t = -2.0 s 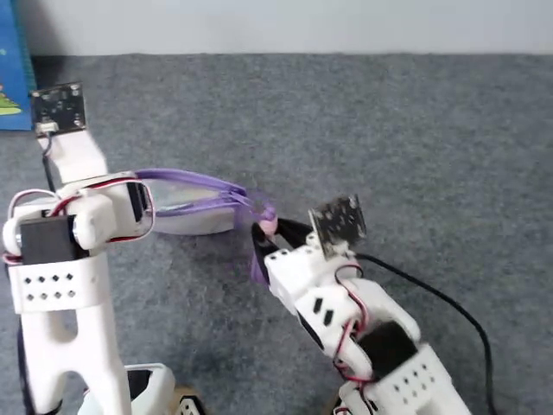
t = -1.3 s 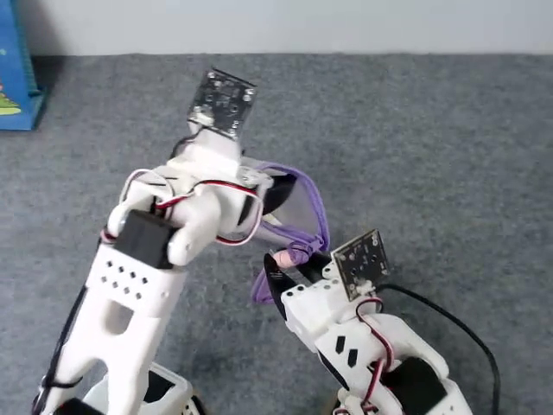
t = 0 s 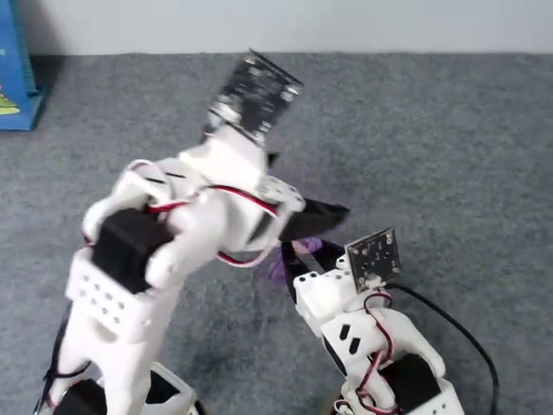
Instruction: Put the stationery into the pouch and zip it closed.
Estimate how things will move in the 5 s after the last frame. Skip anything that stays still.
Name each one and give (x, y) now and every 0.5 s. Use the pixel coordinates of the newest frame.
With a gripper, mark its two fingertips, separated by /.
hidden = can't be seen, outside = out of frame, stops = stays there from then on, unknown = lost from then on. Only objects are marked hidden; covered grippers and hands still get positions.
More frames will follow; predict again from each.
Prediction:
purple mesh zipper pouch: (257, 223) (221, 253) (214, 243) (211, 225) (229, 209) (251, 194) (274, 179) (252, 181) (223, 200) (177, 207) (178, 206)
left gripper: (279, 154)/(350, 210) (164, 156)/(254, 210) (150, 221)/(234, 281) (178, 242)/(224, 290) (208, 220)/(245, 259) (236, 189)/(272, 223) (264, 159)/(300, 186) (236, 162)/(270, 185) (194, 194)/(217, 213) (158, 216)/(171, 224) (160, 215)/(174, 223)
right gripper: (284, 239)/(302, 236) (283, 238)/(298, 227) (279, 220)/(294, 208) (271, 203)/(285, 193) (274, 210)/(289, 201) (282, 222)/(296, 215) (289, 234)/(304, 229) (292, 216)/(305, 211) (283, 174)/(292, 168) (271, 158)/(280, 149) (239, 224)/(260, 208)

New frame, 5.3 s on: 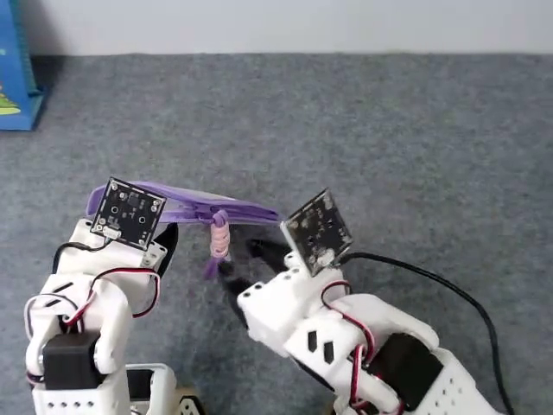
left gripper: (161, 214)/(175, 222) (161, 214)/(176, 222) (161, 215)/(176, 224) (156, 214)/(181, 226) (148, 211)/(190, 228) (128, 209)/(178, 226) (125, 208)/(175, 223) (130, 208)/(179, 224) (130, 208)/(180, 224) (131, 208)/(182, 224) (135, 205)/(189, 222)
right gripper: (219, 263)/(247, 244) (205, 254)/(232, 234) (197, 247)/(219, 232) (209, 249)/(226, 236) (229, 253)/(245, 241) (245, 261)/(257, 250) (249, 261)/(257, 254) (222, 260)/(254, 238) (206, 249)/(235, 227) (220, 242)/(242, 227) (236, 243)/(253, 233)

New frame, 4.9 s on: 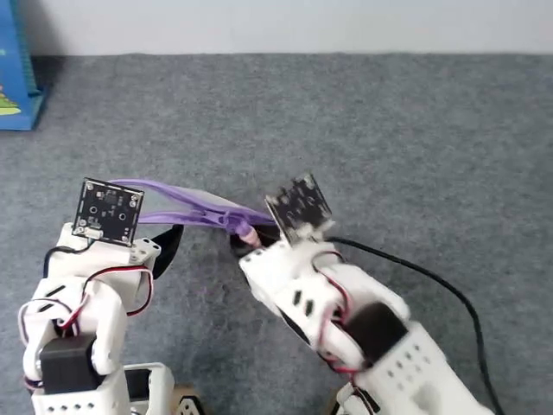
purple mesh zipper pouch: (180, 205) (203, 201) (242, 199) (244, 200) (226, 193) (226, 193) (226, 194) (227, 194) (232, 196) (261, 190) (320, 216)
left gripper: (132, 208)/(183, 224) (147, 192)/(213, 214) (197, 190)/(262, 234) (208, 195)/(270, 242) (201, 195)/(263, 240) (201, 195)/(262, 240) (201, 196)/(262, 241) (196, 195)/(259, 237) (165, 179)/(234, 210) (175, 167)/(245, 194) (212, 174)/(280, 210)
right gripper: (232, 236)/(248, 227) (255, 269)/(272, 261) (268, 285)/(287, 276) (282, 276)/(306, 266) (288, 267)/(321, 245) (282, 252)/(313, 233) (278, 239)/(306, 224) (279, 240)/(298, 232) (289, 253)/(308, 244) (283, 273)/(304, 262) (291, 284)/(315, 273)

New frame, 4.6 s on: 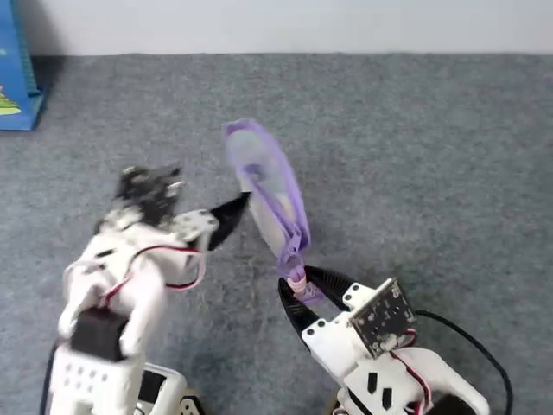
purple mesh zipper pouch: (268, 188) (333, 222) (354, 240) (347, 246) (348, 246) (346, 242) (341, 237) (331, 243) (315, 250) (312, 266) (316, 271)
left gripper: (181, 166)/(251, 192) (219, 176)/(287, 215) (243, 209)/(297, 262) (259, 247)/(293, 312) (282, 248)/(308, 307) (300, 252)/(314, 293) (303, 261)/(306, 274) (290, 268)/(292, 278) (271, 275)/(274, 286) (260, 275)/(282, 305) (261, 269)/(298, 319)
right gripper: (281, 278)/(303, 266) (294, 286)/(318, 274) (305, 293)/(329, 282) (313, 298)/(336, 287) (312, 298)/(337, 288) (311, 297)/(337, 287) (320, 293)/(344, 281) (355, 275)/(375, 263) (390, 257)/(412, 246) (395, 248)/(418, 240) (384, 249)/(405, 242)

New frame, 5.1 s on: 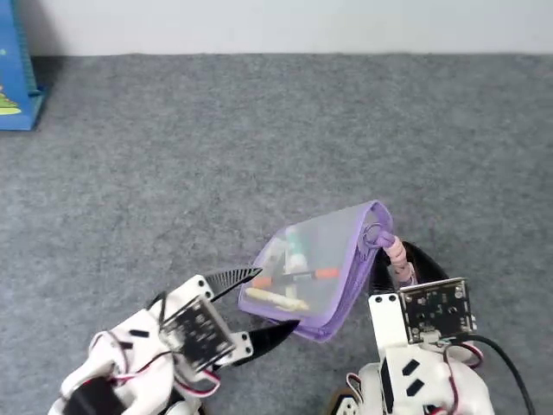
purple mesh zipper pouch: (315, 270) (315, 270) (315, 263) (305, 259) (300, 263) (299, 265) (296, 262) (261, 220) (237, 198) (221, 190) (211, 185)
left gripper: (263, 269)/(300, 321) (284, 303)/(321, 383) (299, 280)/(334, 337) (288, 275)/(302, 297) (278, 279)/(285, 295) (275, 281)/(281, 298) (270, 278)/(277, 297) (190, 220)/(230, 228) (151, 204)/(192, 206) (140, 216)/(160, 214) (143, 233)/(150, 232)
right gripper: (382, 249)/(403, 242) (382, 249)/(403, 242) (367, 255)/(387, 246) (382, 246)/(403, 237) (413, 238)/(438, 221) (448, 235)/(466, 230) (462, 237)/(495, 241) (416, 254)/(503, 262) (394, 261)/(475, 269) (389, 263)/(424, 267) (383, 266)/(391, 267)

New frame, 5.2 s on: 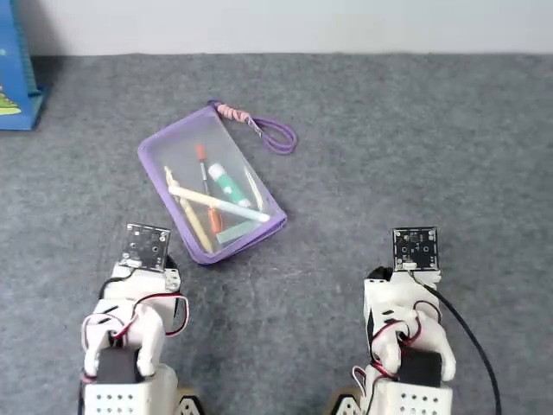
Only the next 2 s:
left gripper: (154, 244)/(161, 245) (158, 254)/(165, 255) (158, 263)/(165, 264) (154, 265)/(161, 266) (151, 266)/(158, 267)
right gripper: (380, 268)/(388, 268) (378, 275)/(386, 275) (399, 303)/(406, 303) (404, 304)/(411, 305) (408, 305)/(415, 306)

